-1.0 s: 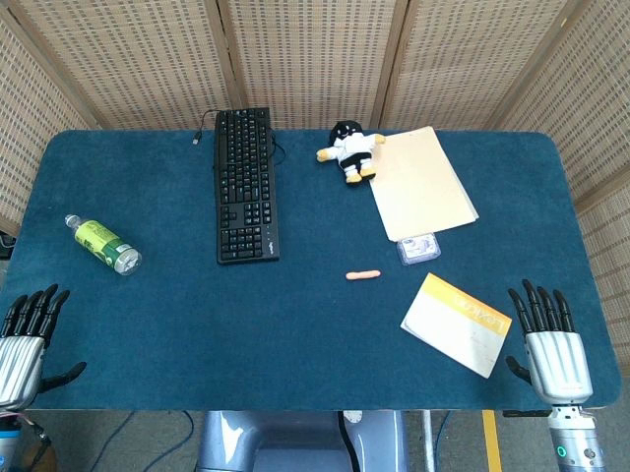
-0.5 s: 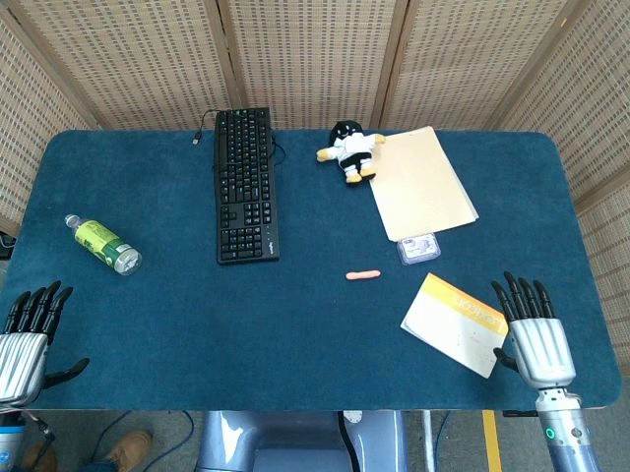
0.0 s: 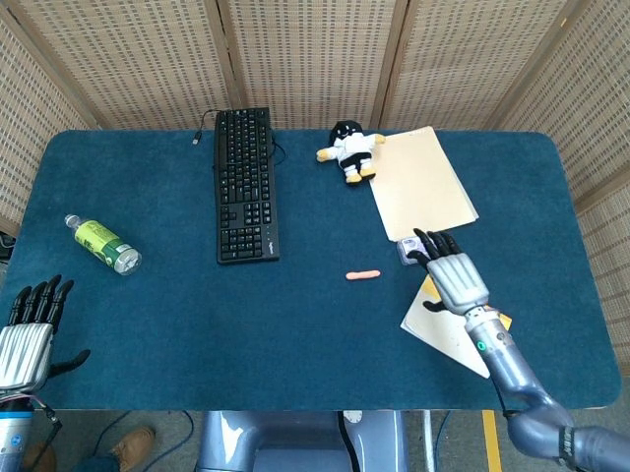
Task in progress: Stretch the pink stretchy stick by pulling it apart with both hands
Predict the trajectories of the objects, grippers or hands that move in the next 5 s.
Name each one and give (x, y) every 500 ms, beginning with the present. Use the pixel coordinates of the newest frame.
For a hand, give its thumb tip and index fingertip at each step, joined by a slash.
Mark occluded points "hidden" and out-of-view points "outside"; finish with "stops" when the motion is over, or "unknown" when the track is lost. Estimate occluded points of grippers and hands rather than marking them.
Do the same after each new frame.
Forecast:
pink stretchy stick: (363, 274) (363, 274) (363, 274) (363, 274) (359, 275) (340, 275) (291, 264) (271, 264) (275, 263) (279, 264) (281, 264)
left robot hand: (89, 352)/(72, 281) (89, 349)/(72, 279) (89, 349)/(73, 279) (89, 349)/(73, 279) (89, 347)/(73, 278) (94, 339)/(83, 269) (132, 304)/(141, 237) (192, 291)/(207, 244) (232, 280)/(246, 251) (254, 277)/(267, 254) (266, 276)/(278, 255)
right robot hand: (424, 304)/(408, 255) (382, 285)/(374, 260) (373, 283)/(364, 264) (371, 281)/(366, 268) (367, 280)/(363, 269) (349, 278)/(345, 267) (299, 270)/(296, 258) (277, 268)/(275, 257) (282, 266)/(280, 256) (286, 266)/(284, 256) (288, 266)/(287, 256)

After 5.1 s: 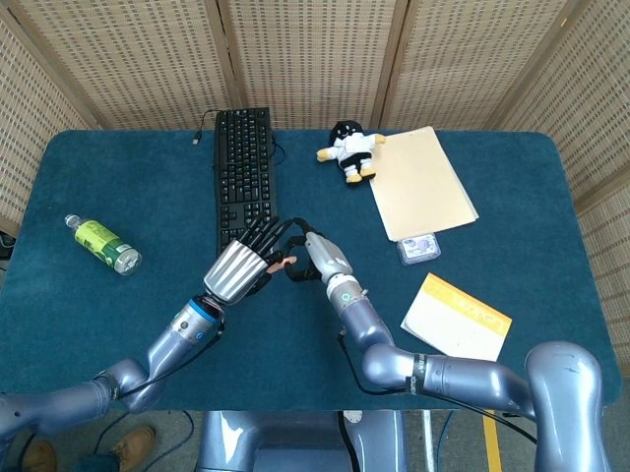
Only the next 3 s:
pink stretchy stick: (282, 264) (284, 264) (286, 264) (289, 262) (290, 257) (287, 245) (273, 232)
left robot hand: (270, 275)/(281, 255) (275, 272)/(284, 256) (279, 269)/(285, 258) (276, 267)/(281, 257) (265, 259)/(269, 250) (228, 235)/(230, 225) (181, 209)/(183, 200)
right robot hand: (288, 265)/(287, 256) (292, 265)/(291, 255) (294, 265)/(292, 256) (302, 264)/(300, 254) (316, 262)/(314, 253) (347, 264)/(345, 255) (367, 263)/(365, 254)

